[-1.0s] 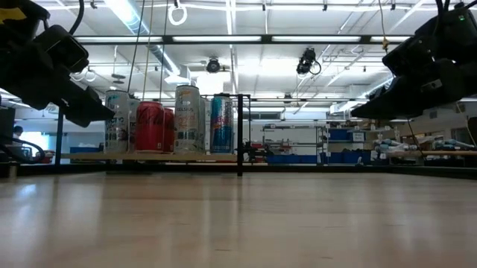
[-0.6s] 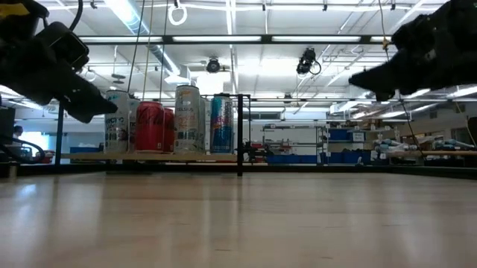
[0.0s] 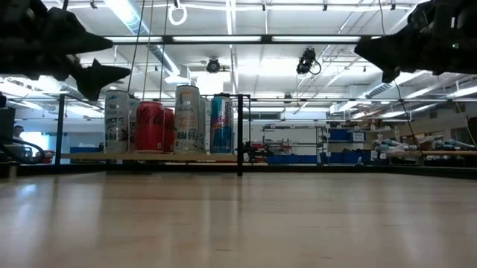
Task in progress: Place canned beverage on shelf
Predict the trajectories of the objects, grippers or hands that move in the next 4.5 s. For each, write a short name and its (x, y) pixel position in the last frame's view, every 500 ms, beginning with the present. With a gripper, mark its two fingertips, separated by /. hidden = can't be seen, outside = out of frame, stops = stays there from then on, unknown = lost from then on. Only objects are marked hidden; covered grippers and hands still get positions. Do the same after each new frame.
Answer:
robot's left gripper: (130, 73)/(114, 47) (127, 57)/(109, 29) (127, 58)/(109, 29) (125, 55)/(104, 25) stops
robot's right gripper: (355, 49)/(352, 53) (360, 36)/(358, 40) (377, 10)/(374, 16) (375, 14)/(372, 19) stops

